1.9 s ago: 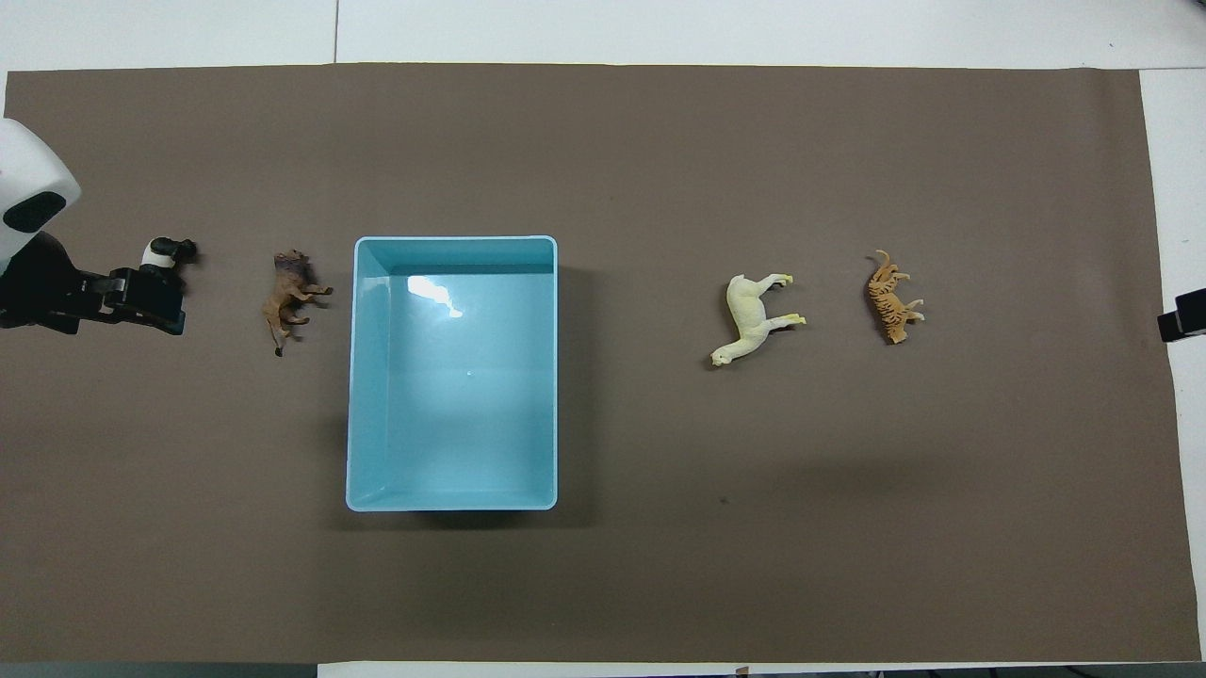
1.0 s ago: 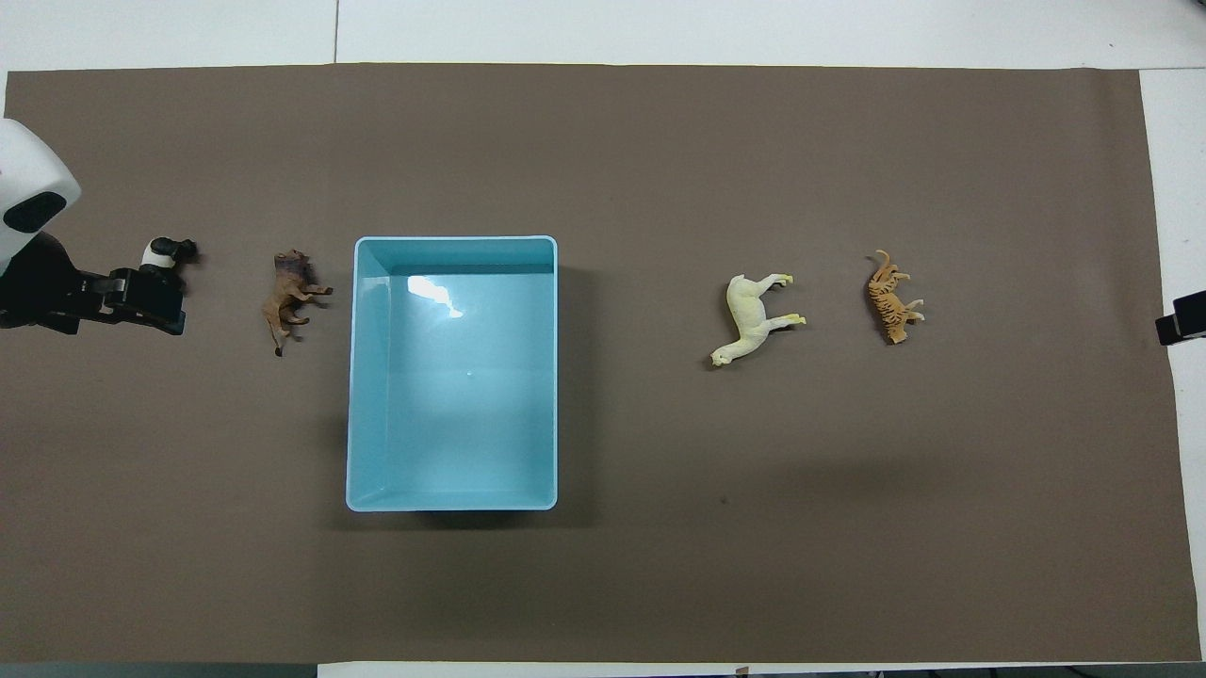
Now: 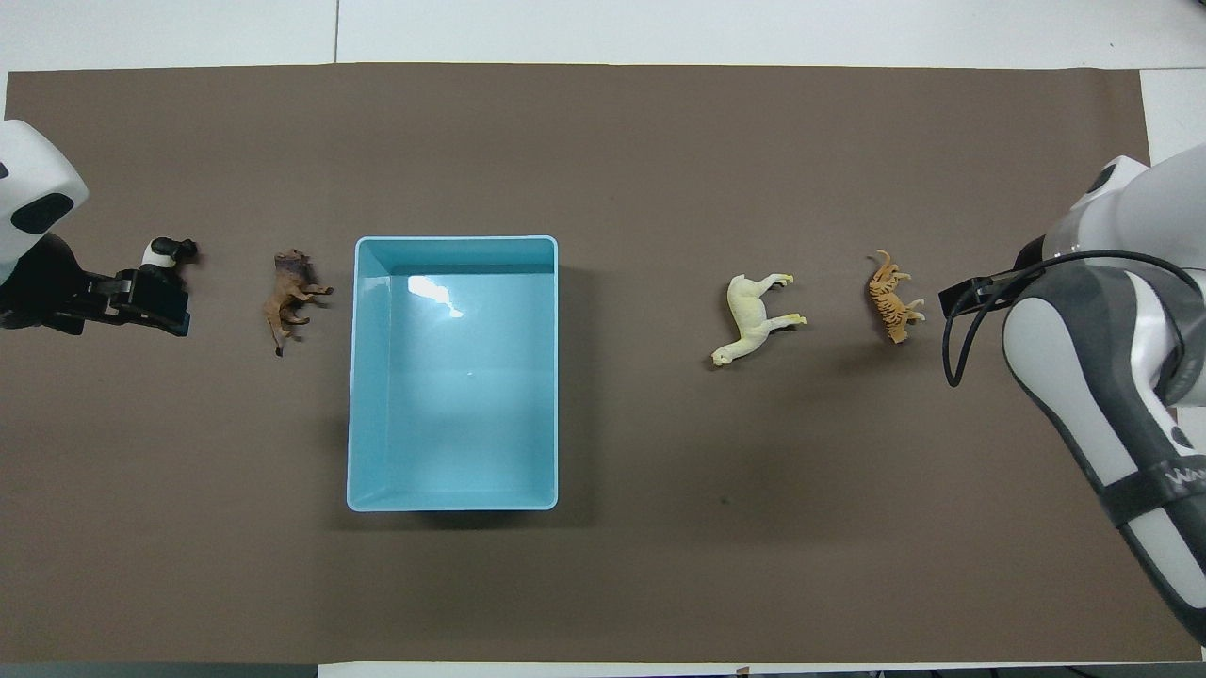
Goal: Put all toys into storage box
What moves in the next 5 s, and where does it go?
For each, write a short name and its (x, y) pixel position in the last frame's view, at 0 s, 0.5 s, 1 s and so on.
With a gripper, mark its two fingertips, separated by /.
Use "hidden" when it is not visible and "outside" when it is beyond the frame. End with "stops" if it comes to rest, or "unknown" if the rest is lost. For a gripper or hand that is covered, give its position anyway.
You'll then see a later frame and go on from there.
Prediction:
brown toy lion: (290, 298) (290, 298) (290, 298) (290, 298) (290, 298) (284, 294) (297, 293) (392, 331) (439, 382) (441, 404) (441, 411)
orange toy tiger: (891, 301) (891, 301) (891, 301) (891, 301) (892, 299) (902, 286) (949, 249) (1015, 244) (1042, 245) (981, 248) (791, 299)
robot's left gripper: (176, 323)/(77, 323) (193, 273)/(99, 279) (271, 211)/(198, 220) (301, 216)/(236, 229) (313, 250)/(253, 264) (301, 261)/(272, 267) (272, 228)/(242, 236) (379, 251)/(350, 268) (448, 341)/(417, 358) (457, 324)/(392, 360) (305, 245)/(230, 269)
robot's right gripper: (1024, 295)/(949, 308) (958, 280)/(893, 303) (920, 289)/(860, 314) (914, 296)/(861, 319) (894, 305)/(877, 312) (900, 293)/(882, 300) (958, 249)/(936, 256) (1035, 245)/(1010, 253) (1060, 256)/(1033, 264) (1015, 255)/(987, 261) (793, 313)/(764, 314)

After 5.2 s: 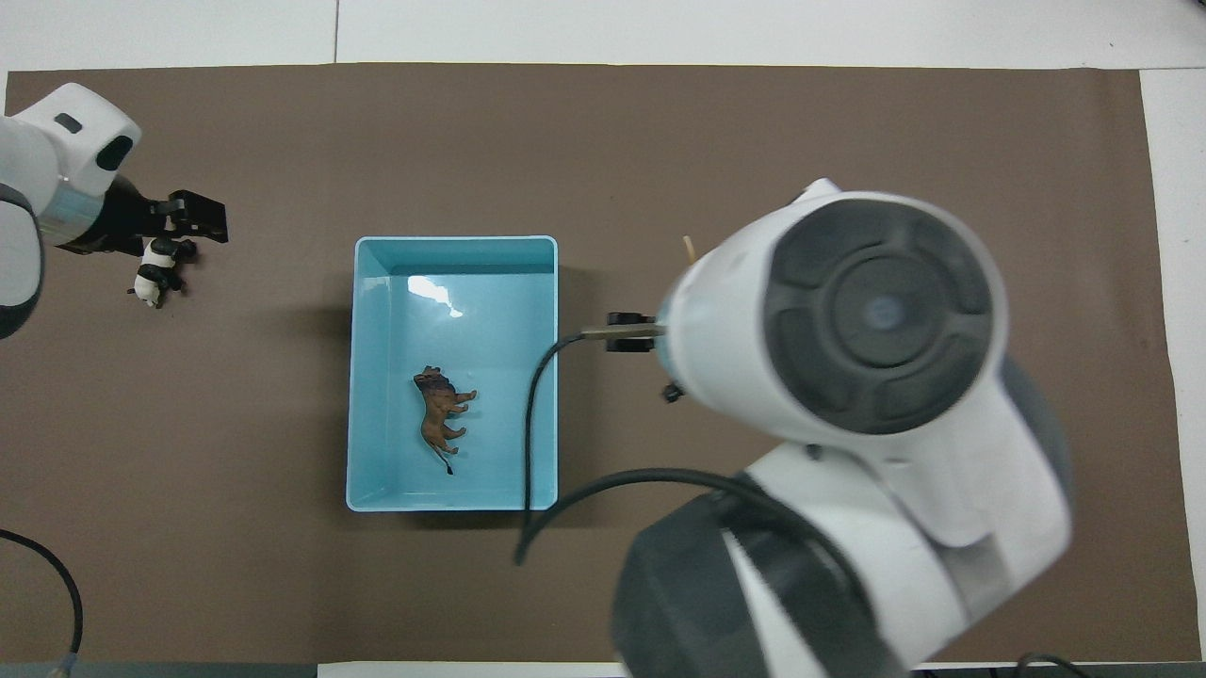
orange toy tiger: (705, 324) hidden hidden (479, 347) (479, 347) (479, 347) (479, 347) (479, 347) (480, 346) (491, 339) (494, 337)
black and white toy panda: (162, 269) (162, 269) (162, 269) (162, 269) (162, 269) (167, 268) (190, 265) (375, 306) (449, 367) stops
cream toy llama: hidden (754, 316) (754, 316) (754, 316) hidden (754, 316) (754, 316) (754, 316) (754, 316) hidden (645, 292)
robot's left gripper: (221, 232)/(143, 245) (129, 208)/(53, 208) (162, 220)/(92, 218) (183, 248)/(116, 246) (196, 271)/(131, 269) (184, 273)/(147, 272) (198, 262)/(157, 270) (401, 307)/(359, 323) (462, 355)/(419, 373) (449, 326)/(378, 358) (274, 291)/(188, 311)
robot's right gripper: (702, 334)/(673, 333) (496, 335)/(470, 334) (481, 351)/(426, 349) (630, 294)/(545, 282) (764, 244)/(686, 246) (784, 281)/(716, 291) (778, 288)/(714, 297) (779, 299)/(717, 308) (760, 300)/(729, 305) (776, 261)/(739, 265) (664, 276)/(619, 273)

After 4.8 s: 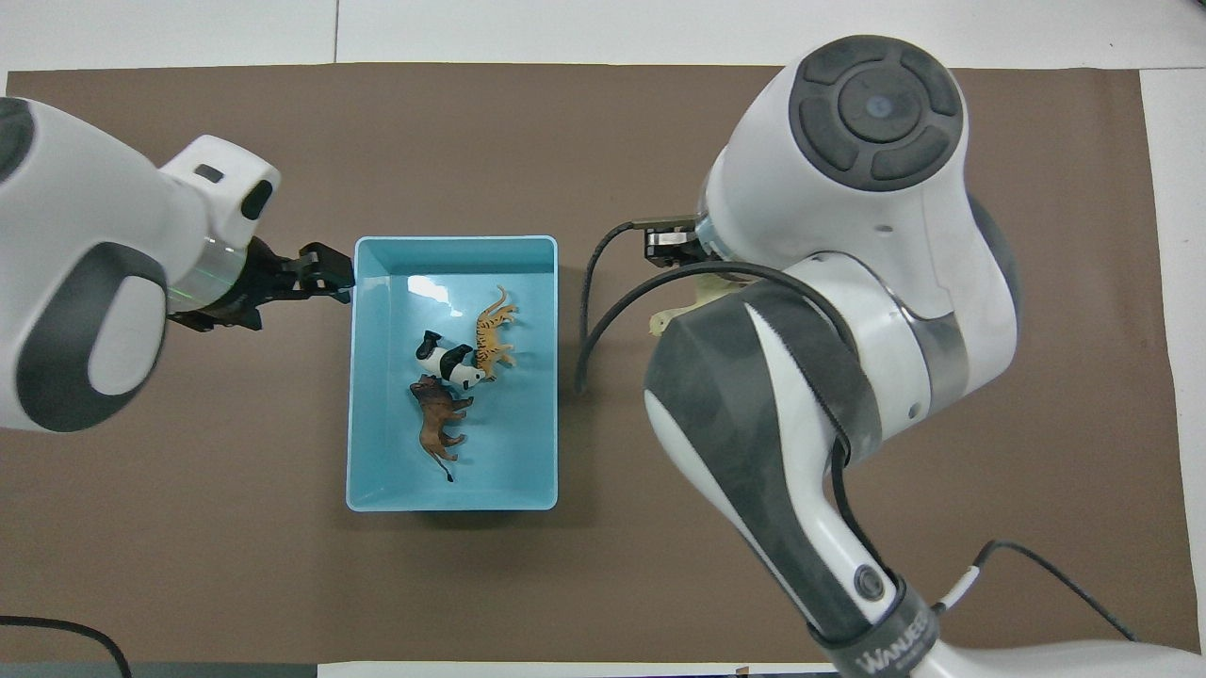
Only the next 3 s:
cream toy llama: (720, 277) (483, 323) (402, 333) (392, 312) (388, 302) stops
robot's left gripper: (338, 292)/(257, 317) (207, 318)/(114, 329) (197, 337)/(103, 333) (188, 340)/(92, 335) stops
robot's right gripper: (726, 260)/(682, 260) (512, 298)/(465, 295) (425, 321)/(380, 319) (462, 312)/(376, 301) (671, 224)/(584, 207) (1006, 153)/(915, 155) outside/(1102, 215)

